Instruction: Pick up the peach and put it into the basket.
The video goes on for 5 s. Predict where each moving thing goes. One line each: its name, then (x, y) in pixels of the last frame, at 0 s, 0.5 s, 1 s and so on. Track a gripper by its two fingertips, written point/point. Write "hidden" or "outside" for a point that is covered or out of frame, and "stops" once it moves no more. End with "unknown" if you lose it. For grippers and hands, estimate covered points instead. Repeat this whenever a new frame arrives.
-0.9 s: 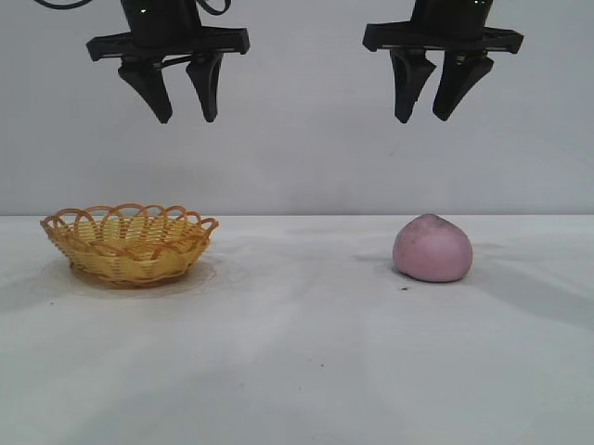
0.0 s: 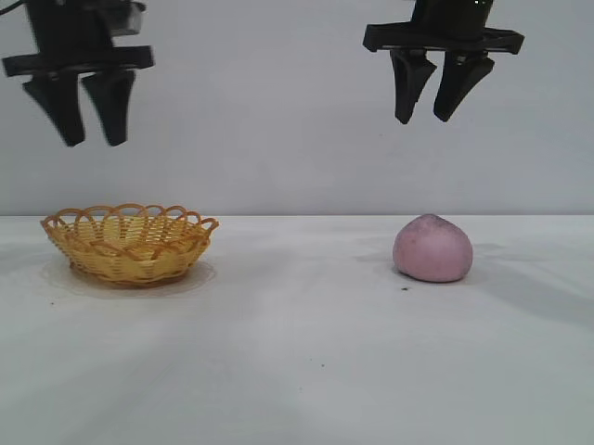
yellow wicker basket: (130, 247) (155, 240) (202, 228) (230, 220) (239, 237) (236, 252) (221, 252) stops
left gripper: (74, 145)/(116, 144) (81, 196)/(114, 191) (122, 220)/(140, 206) (145, 239)/(154, 218) (140, 255)/(166, 231) (116, 265)/(157, 240) (27, 175)/(49, 164) outside outside outside outside
right gripper: (403, 122)/(442, 120) (406, 126)/(445, 124) (412, 130)/(451, 128) (426, 141)/(466, 139) (422, 143)/(462, 143) (416, 144)/(456, 146) (409, 142)/(449, 144) (404, 141)/(445, 144) (396, 139)/(437, 144) (388, 137)/(430, 144) (398, 188)/(440, 194)

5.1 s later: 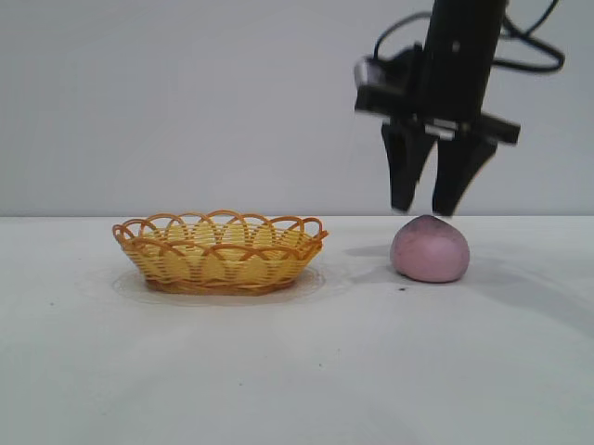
pink peach: (432, 248) (400, 213) (257, 168) (236, 237) (225, 239) stops
right gripper: (401, 210)/(443, 215) (394, 201)/(413, 191) (255, 155)/(271, 146) (224, 234)/(242, 226) (219, 165)/(276, 161) (380, 159)/(436, 154) (557, 230)/(592, 228) (589, 60)/(592, 58) outside outside outside

